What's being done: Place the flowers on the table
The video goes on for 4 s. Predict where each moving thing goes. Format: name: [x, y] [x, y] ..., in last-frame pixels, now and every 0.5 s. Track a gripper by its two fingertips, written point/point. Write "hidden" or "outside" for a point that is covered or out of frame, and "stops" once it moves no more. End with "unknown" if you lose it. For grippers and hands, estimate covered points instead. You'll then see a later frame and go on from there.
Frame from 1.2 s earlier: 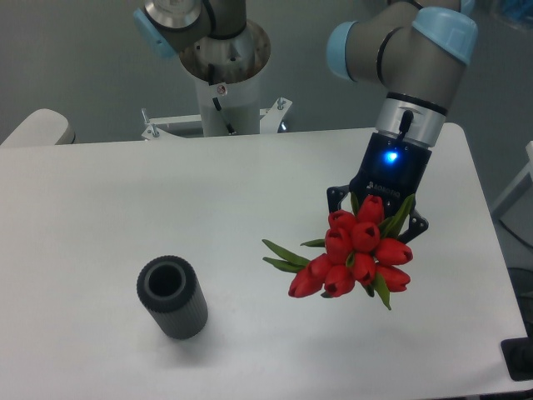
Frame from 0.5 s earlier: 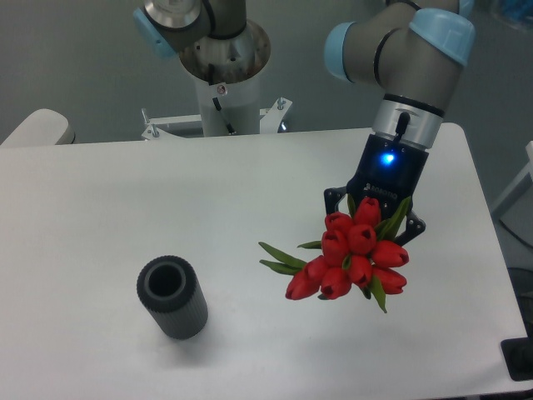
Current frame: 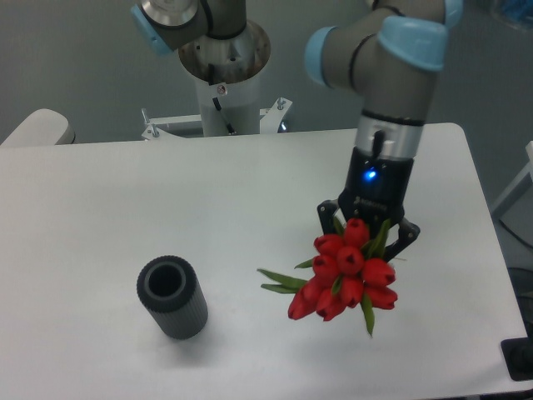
red tulip bouquet: [355, 255] [347, 269] [333, 264] [321, 258] [318, 265] [317, 275] [317, 280] stops
gripper: [361, 283]/[346, 278] [361, 278]/[348, 274] [336, 271]/[325, 267] [326, 261]/[317, 257] [322, 270]/[313, 266] [340, 282]/[302, 262] [358, 294]/[315, 275] [389, 289]/[342, 262] [448, 259]/[407, 225]

